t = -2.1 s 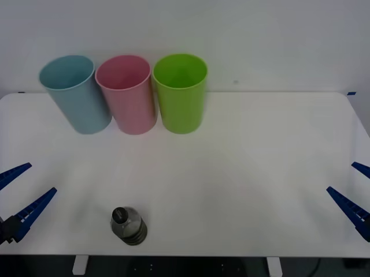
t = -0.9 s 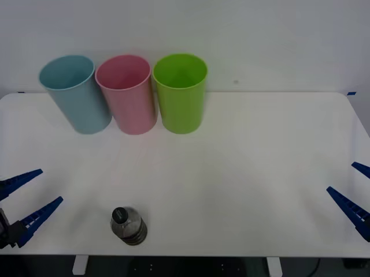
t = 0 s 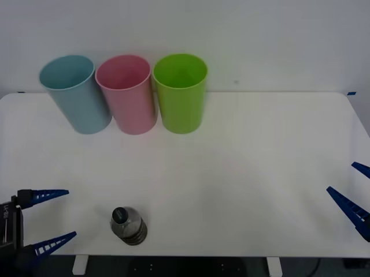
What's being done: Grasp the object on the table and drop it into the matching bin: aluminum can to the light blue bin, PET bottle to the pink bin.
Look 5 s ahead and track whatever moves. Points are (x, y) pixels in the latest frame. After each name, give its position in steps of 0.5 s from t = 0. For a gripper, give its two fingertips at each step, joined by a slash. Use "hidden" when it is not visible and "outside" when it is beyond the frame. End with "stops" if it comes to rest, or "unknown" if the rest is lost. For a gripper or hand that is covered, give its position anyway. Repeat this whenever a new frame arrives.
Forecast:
PET bottle with black cap: (129, 226) (129, 226) (129, 226) (129, 226) (129, 226) (129, 226) (129, 226) (128, 225) (125, 219) (119, 203) (104, 185)
robot's left gripper: (74, 231)/(67, 193) (78, 244)/(76, 202) (96, 250)/(91, 208) (115, 250)/(108, 209) (129, 246)/(120, 208) (141, 244)/(131, 206) (142, 242)/(132, 205) (138, 226)/(136, 217) (137, 219)/(135, 213) (131, 203)/(129, 197) (116, 184)/(113, 179)

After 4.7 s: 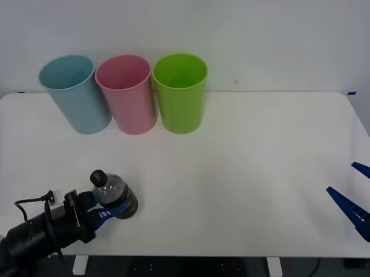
PET bottle with black cap: (114, 194) (95, 177) (73, 148) (56, 114) (59, 80) (78, 63) (97, 45) (110, 35) (113, 33) (125, 71) (131, 95)
robot's left gripper: (126, 193)/(123, 188) (108, 175)/(104, 170) (88, 145)/(83, 142) (67, 113)/(62, 111) (70, 73)/(65, 71) (89, 54)/(83, 51) (107, 41)/(102, 39) (118, 33)/(113, 31) (120, 32)/(115, 30) (131, 35)/(104, 25) (128, 41)/(99, 33)

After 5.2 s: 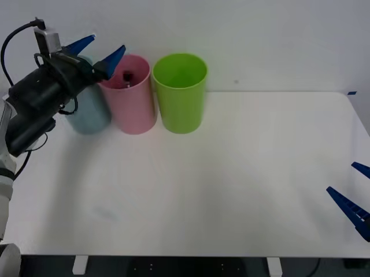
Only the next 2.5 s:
robot's left gripper: (121, 46)/(92, 37) (94, 64)/(67, 54) (59, 101)/(32, 85) (30, 144)/(1, 123) (4, 180)/outside outside

